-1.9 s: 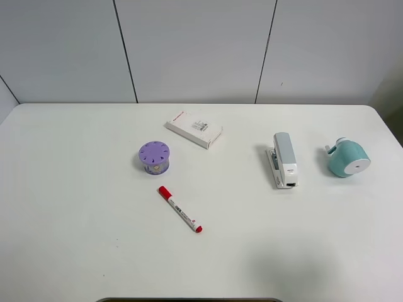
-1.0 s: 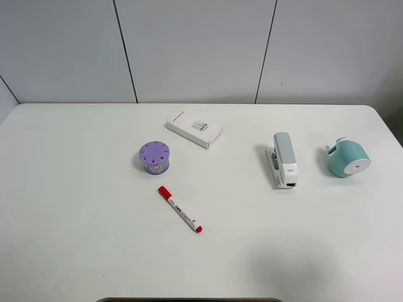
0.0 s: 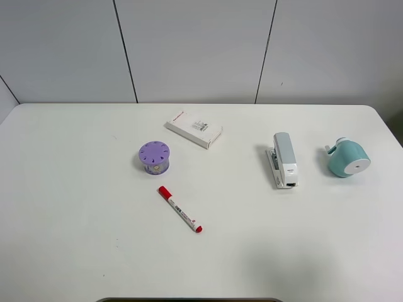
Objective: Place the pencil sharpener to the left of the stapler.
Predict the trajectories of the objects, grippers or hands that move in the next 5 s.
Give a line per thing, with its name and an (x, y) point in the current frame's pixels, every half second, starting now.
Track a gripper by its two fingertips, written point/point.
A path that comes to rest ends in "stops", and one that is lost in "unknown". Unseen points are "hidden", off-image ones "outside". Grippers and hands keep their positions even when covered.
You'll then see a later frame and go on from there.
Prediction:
black robot gripper: outside outside outside outside outside (383, 132)/(402, 131) (366, 131)/(402, 130) (344, 140)/(389, 139) (336, 151)/(379, 150) (329, 162)/(370, 161) (327, 166)/(367, 165)

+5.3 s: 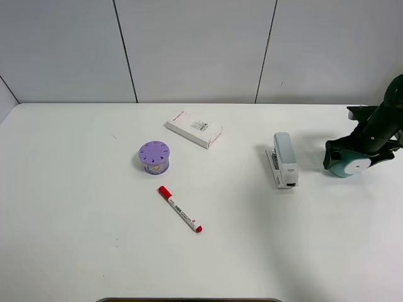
teal pencil sharpener: (348, 158) (349, 158) (349, 158) (351, 155) (359, 142) (371, 119) (332, 110) (293, 111) (262, 121) (238, 133) (235, 154)
black robot gripper: (326, 169)/(366, 167) (328, 169)/(365, 166) (330, 169)/(365, 165) (332, 166)/(366, 162) (340, 152)/(375, 148) (349, 128)/(388, 125) (310, 119)/(349, 117) (272, 120)/(309, 119) (243, 130)/(278, 128) (219, 143)/(252, 141) (217, 165)/(249, 162)

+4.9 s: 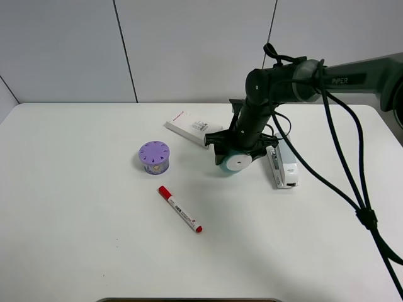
black robot gripper: (217, 164)/(249, 161) (216, 170)/(247, 167) (216, 170)/(247, 167) (216, 169)/(247, 166) (215, 169)/(247, 166) (215, 169)/(247, 166) (212, 168)/(246, 167) (208, 167)/(246, 168) (209, 164)/(249, 164) (211, 154)/(253, 155) (232, 98)/(284, 98)

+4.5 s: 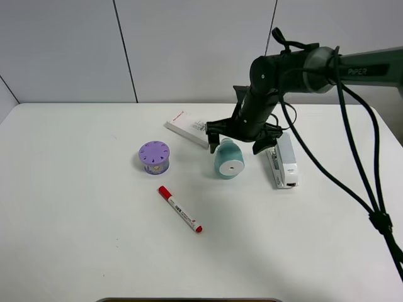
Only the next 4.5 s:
black robot gripper: (212, 153)/(254, 154) (233, 96)/(285, 95) (254, 38)/(316, 36) outside outside outside outside outside outside outside

